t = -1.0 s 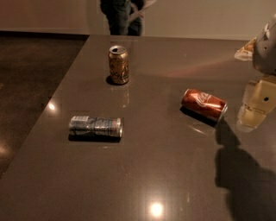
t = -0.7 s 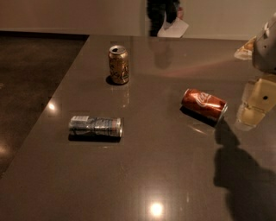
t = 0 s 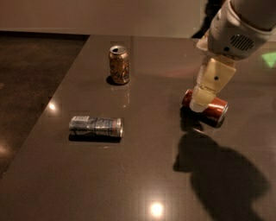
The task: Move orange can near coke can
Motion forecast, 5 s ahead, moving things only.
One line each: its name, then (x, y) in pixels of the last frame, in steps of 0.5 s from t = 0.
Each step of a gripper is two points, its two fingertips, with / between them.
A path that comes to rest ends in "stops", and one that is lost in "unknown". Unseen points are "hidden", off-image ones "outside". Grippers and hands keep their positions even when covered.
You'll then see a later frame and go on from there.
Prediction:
orange can: (119, 65) (119, 65) (119, 65) (119, 65) (119, 65) (119, 65) (119, 65) (119, 64) (119, 62) (136, 60) (154, 61)
robot gripper: (196, 108)/(198, 45) (160, 99)/(172, 42) (127, 91)/(144, 41) (110, 87)/(133, 44) (104, 81)/(130, 46) (100, 74)/(128, 46) (98, 67)/(126, 46) (104, 66)/(124, 49) (110, 60)/(123, 50) (128, 56)/(140, 48) (147, 57)/(158, 49)

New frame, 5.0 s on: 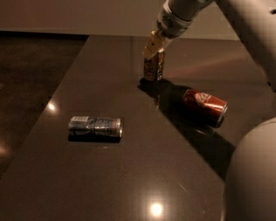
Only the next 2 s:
orange can: (154, 61) (167, 67) (175, 72) (177, 76) (175, 82)
robot gripper: (147, 57)/(158, 49) (161, 63)/(171, 54) (169, 68)/(179, 58) (171, 73)/(180, 63) (169, 79)/(179, 69)

